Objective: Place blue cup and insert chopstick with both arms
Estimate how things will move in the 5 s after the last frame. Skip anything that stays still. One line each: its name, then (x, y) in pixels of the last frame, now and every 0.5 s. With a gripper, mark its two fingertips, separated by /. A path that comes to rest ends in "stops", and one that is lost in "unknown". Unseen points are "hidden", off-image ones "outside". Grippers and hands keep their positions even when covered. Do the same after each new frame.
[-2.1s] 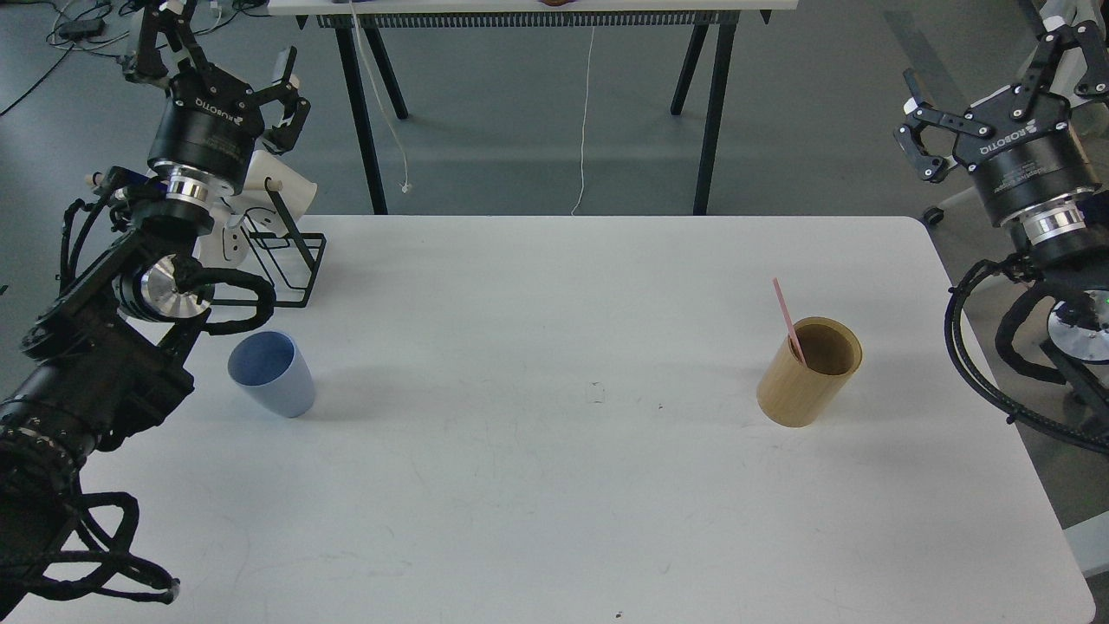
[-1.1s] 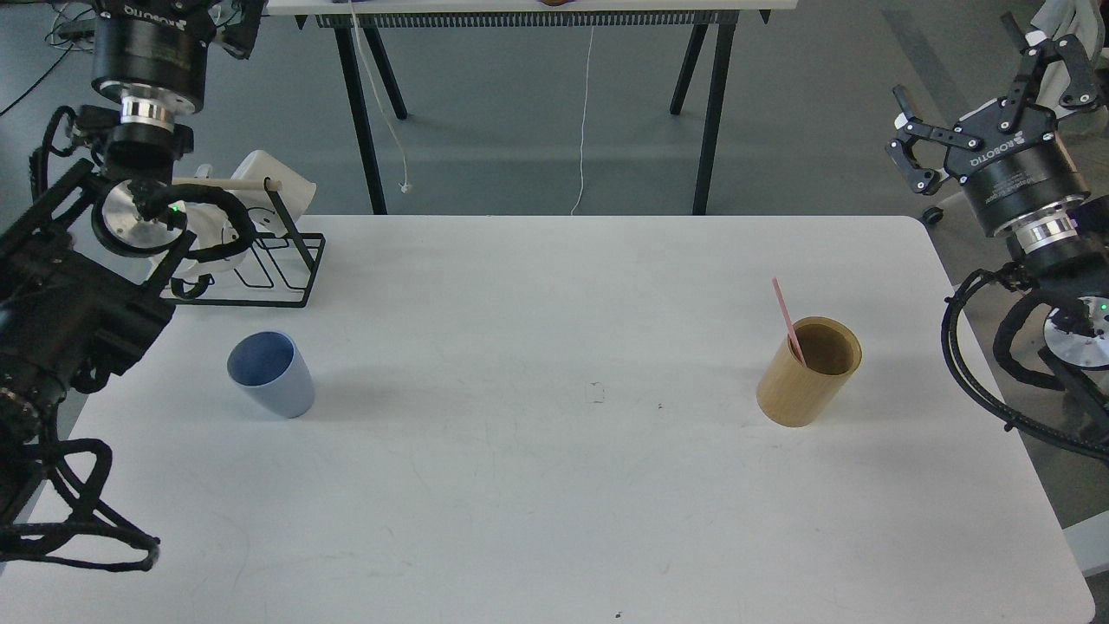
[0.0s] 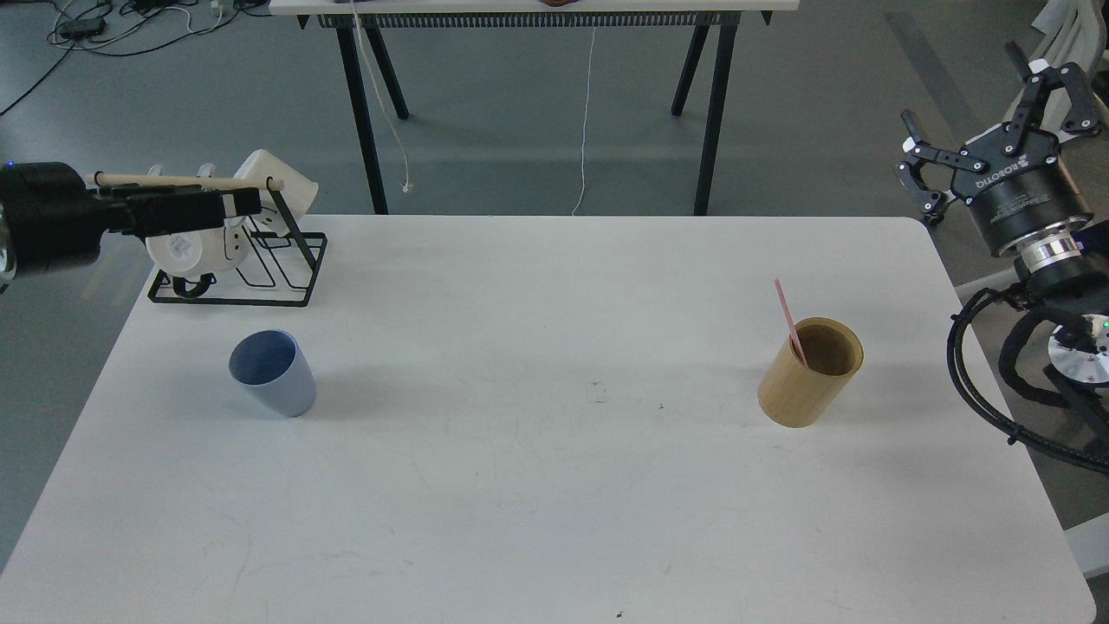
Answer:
blue cup: (272, 374) (272, 374) (272, 374) (270, 374) (301, 363) (412, 326) (523, 289) (596, 330) (578, 342) (560, 355) (572, 360)
robot's left gripper: (250, 202)/(193, 197) (241, 324)/(182, 304) (259, 350)/(211, 332) (242, 352)/(225, 346) (230, 346)/(230, 346) (272, 326)/(272, 326) (477, 219)/(477, 219) (617, 302)/(617, 302) (559, 296)/(559, 296) (541, 315)/(541, 314) (564, 329)/(550, 315)
robot's right gripper: (1010, 49)/(915, 110) (1006, 73)/(913, 132) (1006, 79)/(914, 138) (1005, 84)/(914, 142) (1008, 87)/(917, 145) (1016, 93)/(925, 149) (1035, 109)/(946, 162) (1066, 106)/(977, 159) stops

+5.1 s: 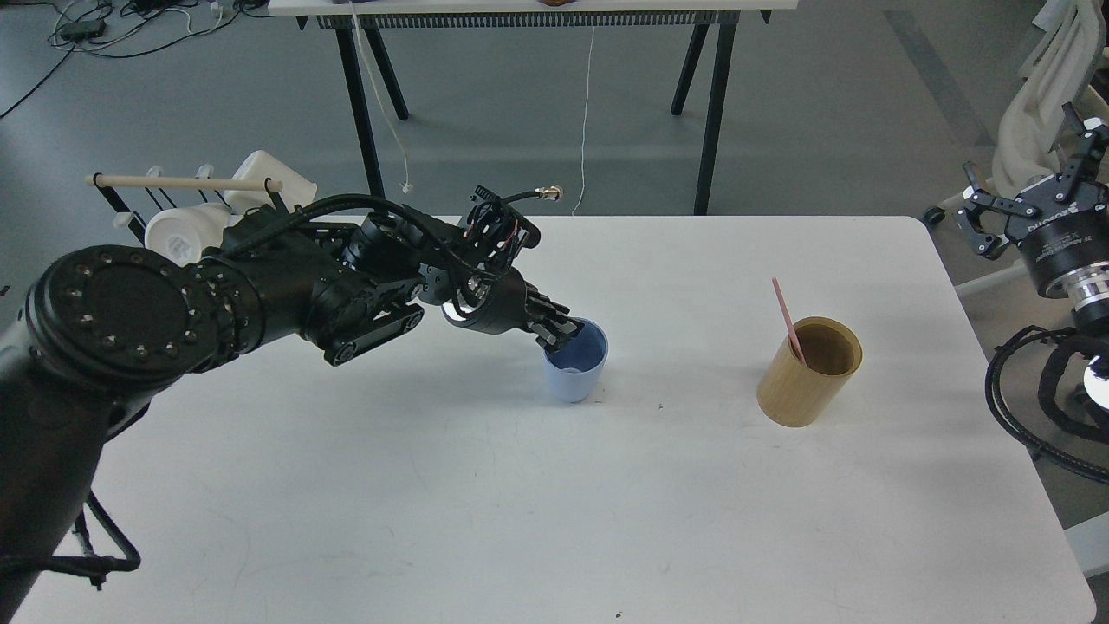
pink chopstick: (795, 338) (795, 338) (795, 338) (795, 338) (795, 339) (795, 340) (795, 337) (798, 318) (758, 267) (718, 216) (611, 255)
robot's left gripper: (574, 328)/(556, 310) (647, 271)/(600, 255) (626, 86)/(600, 135) (550, 13)/(551, 83) (548, 38)/(549, 105) (546, 54)/(548, 119) (542, 56)/(544, 121) (543, 58)/(545, 123) (534, 71)/(536, 134) (505, 109)/(506, 169) (491, 129)/(493, 187)
robot's right gripper: (1067, 110)/(977, 162) (1074, 40)/(995, 110) (840, 69)/(847, 114) (776, 286)/(822, 244) (751, 325)/(780, 300) (754, 317)/(774, 300) (765, 304)/(773, 297) (803, 276)/(803, 276) (839, 198)/(840, 198) (787, 126)/(787, 125) (615, 199)/(615, 198)

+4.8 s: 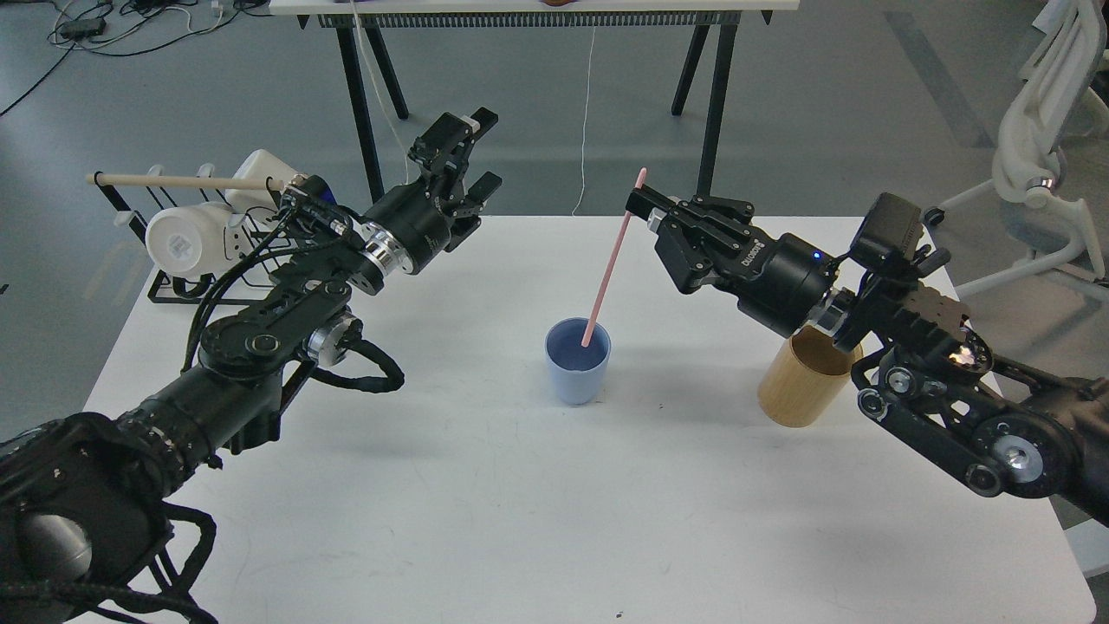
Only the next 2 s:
pink chopstick: (613, 257) (605, 253) (581, 293) (582, 314) (579, 312)
robot's right gripper: (637, 198)/(637, 198) (623, 201)/(623, 201) (590, 245)/(595, 242) (575, 269)/(615, 239) (660, 108)/(693, 118)

